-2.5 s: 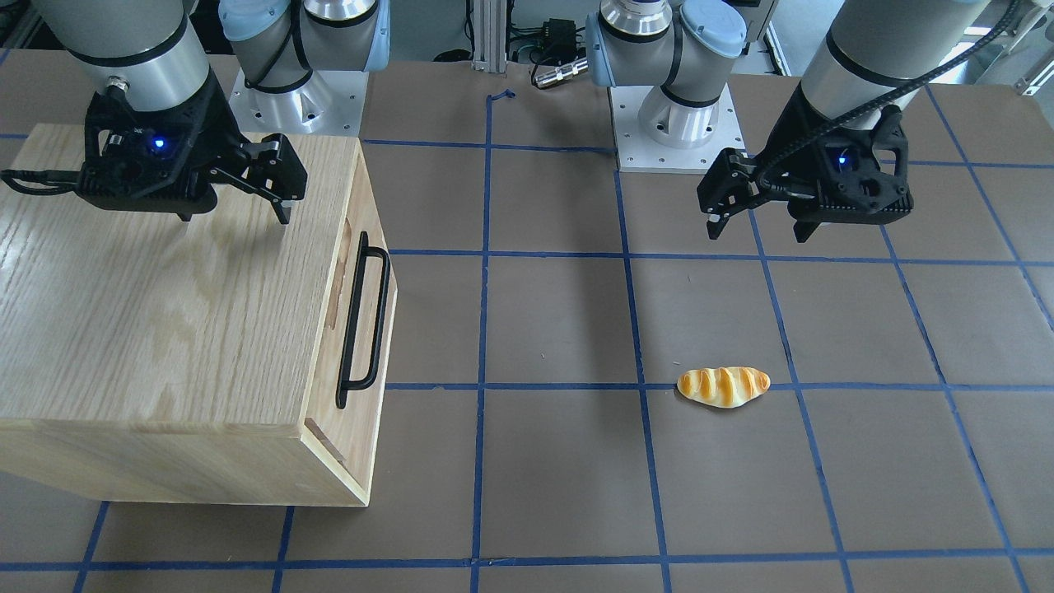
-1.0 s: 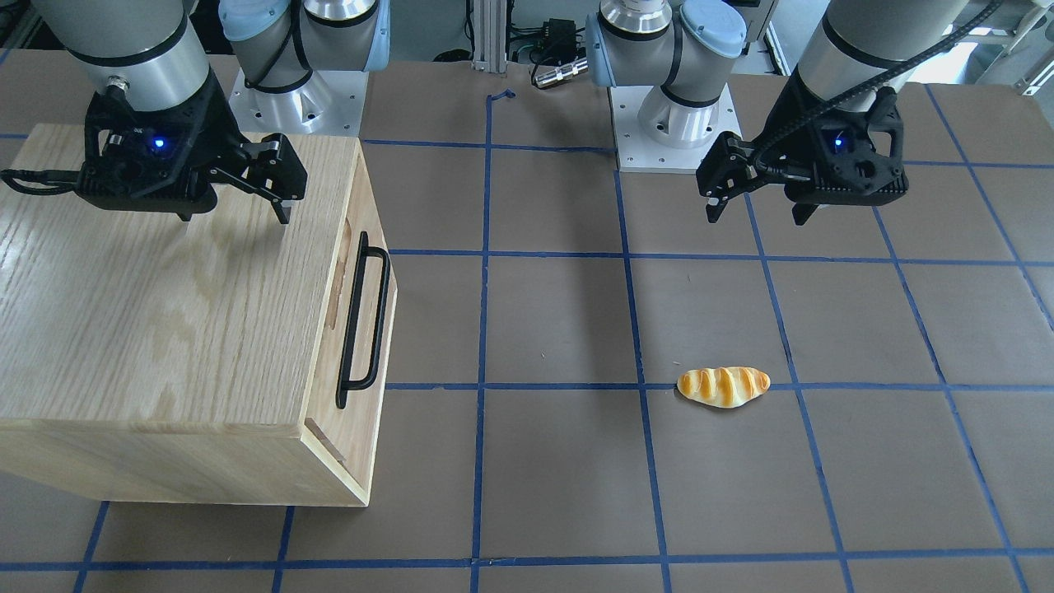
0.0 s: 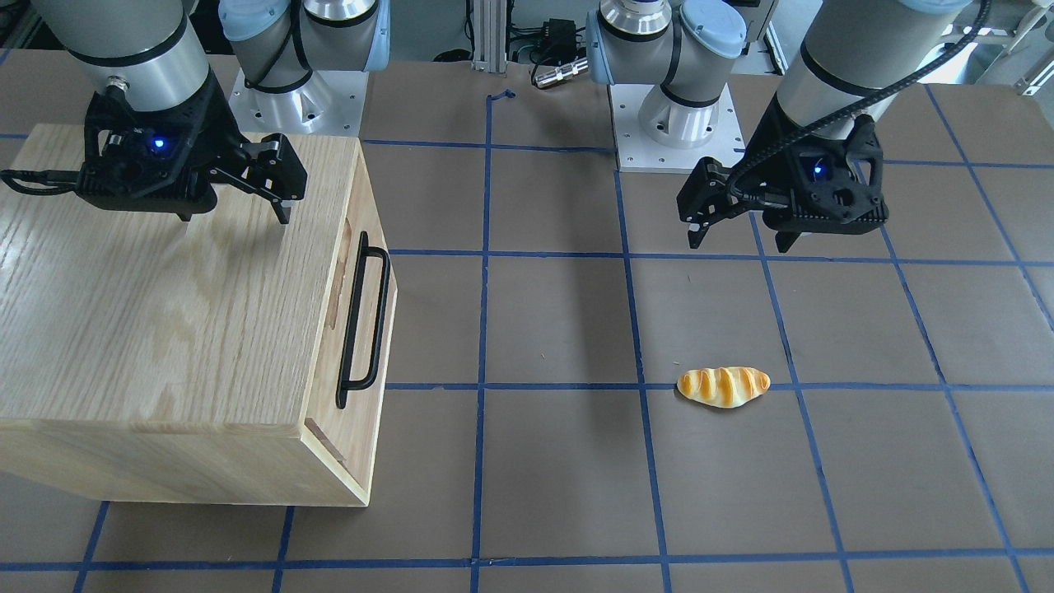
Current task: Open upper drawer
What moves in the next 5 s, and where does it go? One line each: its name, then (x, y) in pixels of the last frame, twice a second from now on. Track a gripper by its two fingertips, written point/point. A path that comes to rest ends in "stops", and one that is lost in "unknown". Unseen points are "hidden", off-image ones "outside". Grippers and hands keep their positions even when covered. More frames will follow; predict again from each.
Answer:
wooden upper drawer with black handle: (188, 308) (188, 308) (188, 308) (188, 308) (188, 308) (188, 308) (188, 308) (188, 308) (189, 308) (196, 308) (211, 308)
robot's left gripper: (773, 247)/(693, 243) (698, 259)/(618, 257) (577, 282)/(498, 277) (500, 306)/(421, 297) (465, 312)/(388, 302) (450, 317)/(374, 307) (443, 320)/(367, 309) (444, 326)/(369, 314) (454, 329)/(379, 319) (462, 331)/(387, 322) (476, 336)/(401, 327)

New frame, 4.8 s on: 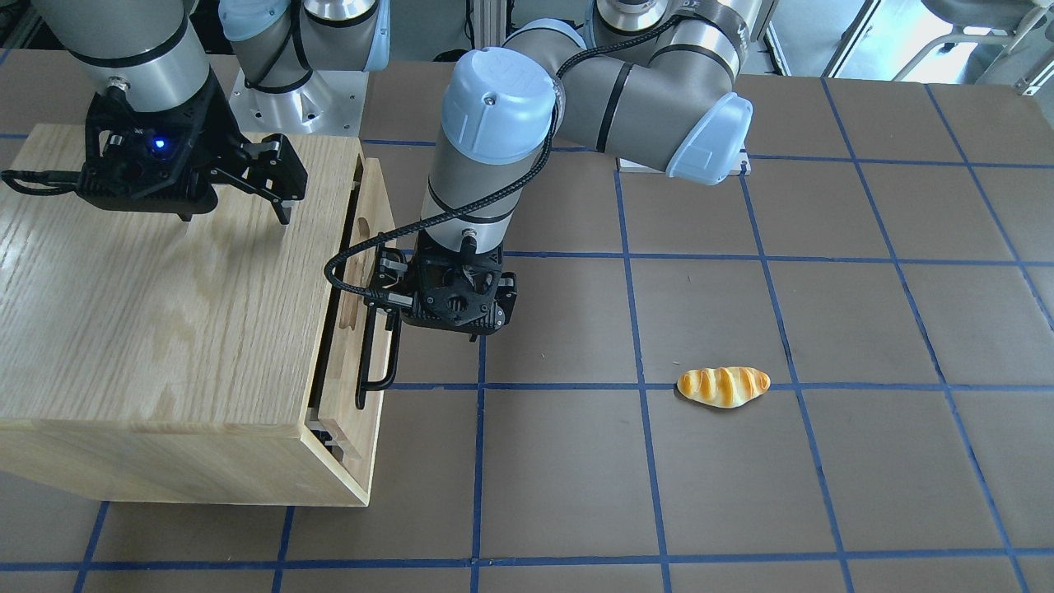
wooden upper drawer with black handle: (204, 308) (221, 308) (238, 308) (254, 308) (269, 309) (285, 310) (305, 310) (325, 310) (335, 310) (345, 310) (354, 311)
robot's left gripper: (469, 334)/(393, 325) (486, 337)/(410, 328) (504, 342)/(428, 334) (516, 347)/(441, 339) (527, 349)/(453, 340) (548, 353)/(473, 344) (572, 357)/(498, 347) (584, 357)/(509, 347) (596, 358)/(522, 347) (611, 361)/(537, 349) (616, 361)/(542, 348)

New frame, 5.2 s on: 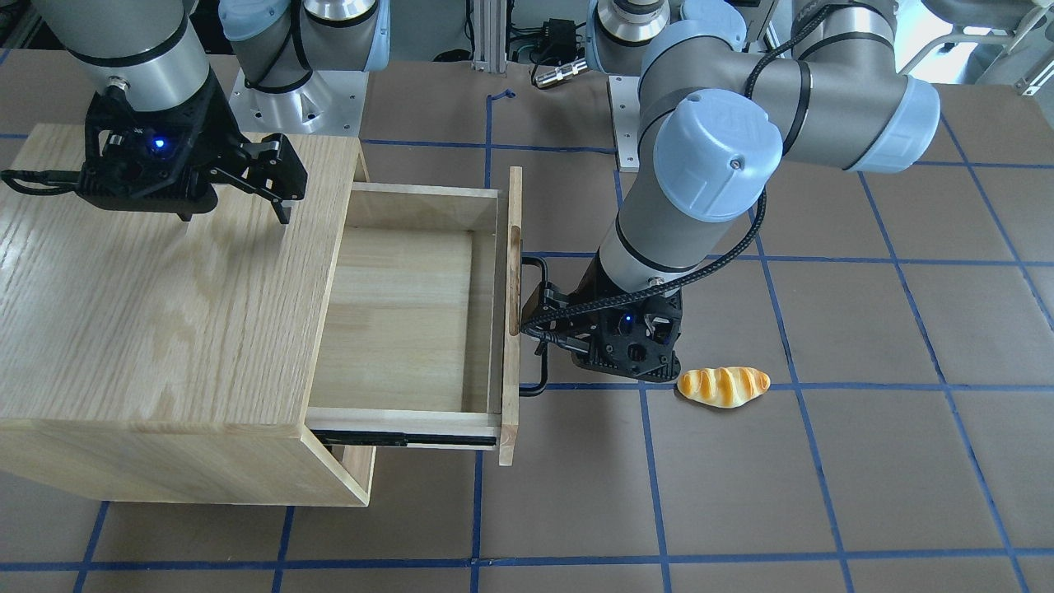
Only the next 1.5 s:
robot's left gripper: (616, 362)/(542, 348) (621, 356)/(547, 342) (666, 315)/(587, 303) (773, 279)/(693, 280)

